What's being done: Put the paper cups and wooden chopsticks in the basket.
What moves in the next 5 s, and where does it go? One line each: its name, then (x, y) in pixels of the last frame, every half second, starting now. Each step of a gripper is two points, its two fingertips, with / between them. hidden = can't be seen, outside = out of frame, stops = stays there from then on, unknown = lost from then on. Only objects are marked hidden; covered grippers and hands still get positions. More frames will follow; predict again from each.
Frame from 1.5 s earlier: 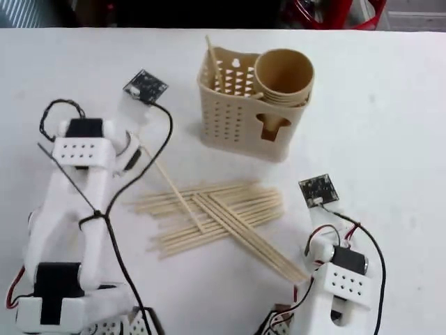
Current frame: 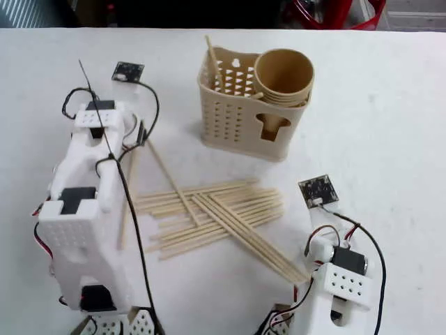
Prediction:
wooden chopstick: (129, 192) (115, 183) (114, 176) (114, 169) (115, 161) (116, 126) (134, 80) (208, 59) (233, 71) (243, 85) (243, 85)
left gripper: (120, 145)/(142, 148) (120, 145)/(130, 147) (118, 146)/(127, 148) (115, 147)/(124, 149) (114, 145)/(122, 147) (117, 92)/(125, 94) (134, 29)/(144, 31) (222, 8)/(231, 11) (233, 15)/(251, 20) (216, 6)/(236, 8) (145, 59)/(166, 64)

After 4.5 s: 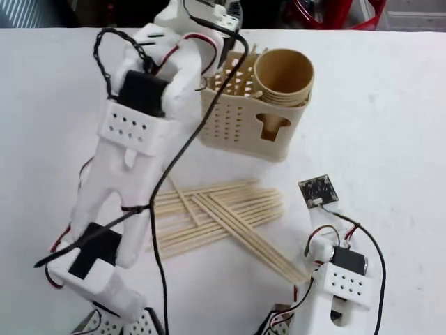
wooden chopstick: (171, 178) (171, 178) (171, 178) (169, 178) (162, 178) (155, 178) (178, 145) (208, 104) (238, 63) (245, 82) (245, 82)
left gripper: (216, 6)/(236, 8) (145, 59)/(166, 64) (150, 110)/(169, 115) (153, 151)/(170, 157) (152, 155)/(164, 159) (151, 160)/(159, 161) (178, 119)/(185, 120) (211, 66)/(219, 69) (245, 14)/(254, 17) (240, 11)/(259, 15) (172, 10)/(194, 14)

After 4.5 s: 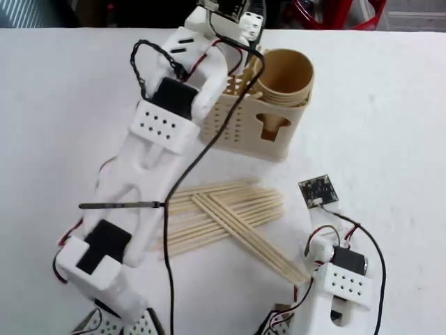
wooden chopstick: (251, 237) (251, 237) (251, 237) (251, 237) (253, 234) (255, 230) (264, 189) (270, 94) (261, 52) (249, 60) (245, 81)
wooden chopstick: (259, 237) (259, 237) (259, 237) (259, 237) (260, 233) (263, 228) (265, 224) stops
wooden chopstick: (247, 238) (247, 238) (247, 238) (247, 238) (250, 234) (254, 228) (252, 225) stops
left gripper: (240, 11)/(259, 15) (172, 10)/(194, 14) (115, 111)/(134, 112) (93, 138)/(111, 137) (91, 138)/(109, 137) (91, 138)/(109, 137) (91, 138)/(109, 137) (93, 138)/(111, 136) (96, 137)/(114, 136) stops
right gripper: (311, 246)/(322, 242) (311, 246)/(322, 242) (305, 238)/(319, 230) (259, 243)/(273, 230) (250, 238)/(261, 227) (252, 231)/(260, 223) (256, 185)/(264, 180) (261, 78)/(272, 75) (253, 16)/(265, 15) (239, 21)/(252, 19) (241, 105)/(255, 98)

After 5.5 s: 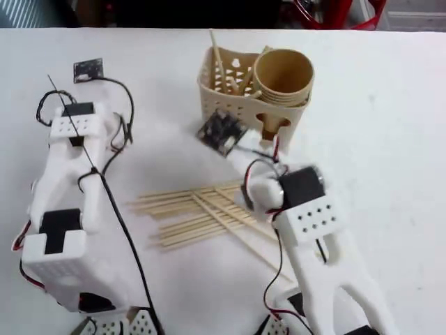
wooden chopstick: (266, 222) (266, 222) (259, 222) (268, 213) (257, 162) (245, 78) (224, 54) (225, 52) (225, 52) (223, 68) (231, 91)
wooden chopstick: (250, 224) (250, 224) (253, 223) (265, 214) (254, 164) (241, 79) (221, 55) (221, 54) (221, 54) (223, 59) (216, 80)
wooden chopstick: (223, 231) (223, 231) (227, 231) (233, 198) (229, 184) stops
wooden chopstick: (222, 227) (222, 227) (222, 227) (230, 194) (230, 180) stops
wooden chopstick: (212, 226) (212, 226) (212, 226) (222, 194) (219, 172) (219, 167) stops
wooden chopstick: (216, 219) (216, 219) (216, 219) (226, 188) (232, 165) (233, 161) stops
wooden chopstick: (219, 213) (219, 213) (219, 213) (223, 184) (215, 155) (213, 149) stops
right gripper: (244, 190)/(259, 177) (252, 236)/(268, 219) (254, 228)/(262, 219) (256, 208)/(263, 202) (251, 164)/(259, 157) (237, 84)/(250, 78) (206, 32)/(222, 25) (204, 19)/(219, 13) (203, 17)/(218, 11) (208, 24)/(227, 14) (229, 81)/(250, 68)

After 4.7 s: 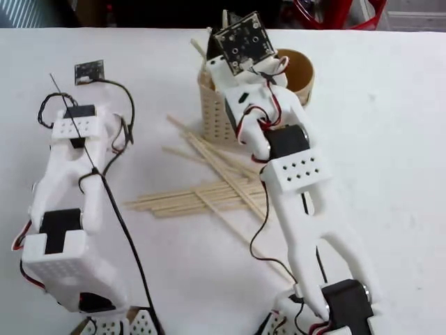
wooden chopstick: (222, 78) (237, 99) (237, 99) (237, 99) (237, 99) (237, 99) (237, 99) (237, 99) (237, 99) (237, 99) hidden
wooden chopstick: (224, 63) (211, 91) stops
wooden chopstick: (229, 181) (229, 181) (229, 181) (229, 181) (229, 181) (234, 196) (246, 209) (241, 207) (237, 204) (239, 159) (242, 71)
wooden chopstick: (230, 177) (230, 177) (230, 177) (230, 177) (230, 177) (226, 193) (223, 209) (222, 211) stops
right gripper: (211, 29)/(233, 15) (240, 115)/(261, 103) (233, 143)/(251, 131) (225, 170)/(241, 158) (222, 187)/(236, 176) (224, 184)/(234, 176) (227, 182)/(239, 173) (223, 187)/(233, 179) (218, 192)/(227, 184) (226, 156)/(235, 149) (231, 56)/(243, 52)

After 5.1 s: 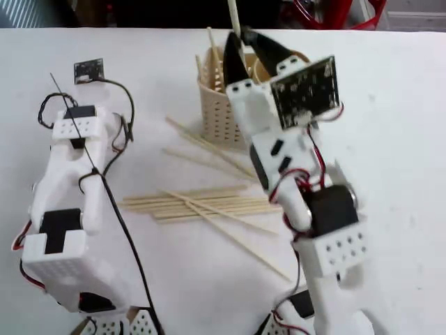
wooden chopstick: (242, 52) (223, 49) (229, 90) (233, 98) stops
wooden chopstick: (238, 241) (238, 241) (238, 241) (238, 241) (238, 241) (238, 241) (239, 239) (242, 229) (239, 218) (217, 202) (195, 186)
wooden chopstick: (221, 213) (221, 213) (221, 213) (221, 213) (221, 213) (221, 213) (221, 213) (222, 212) (218, 208) (191, 193) (164, 178)
left gripper: (98, 138)/(116, 137) (98, 138)/(116, 137) (98, 138)/(116, 137) (109, 148)/(136, 154) (139, 164)/(159, 177) (172, 182)/(181, 202) (200, 197)/(200, 221) (202, 199)/(202, 215) (199, 199)/(200, 208) (178, 187)/(181, 196) (157, 176)/(162, 184)
right gripper: (232, 33)/(245, 31) (208, 8)/(220, 5) (211, 13)/(236, 3) (263, 117)/(286, 107) (288, 176)/(307, 167) (302, 217)/(319, 210) (314, 250)/(328, 244) stops

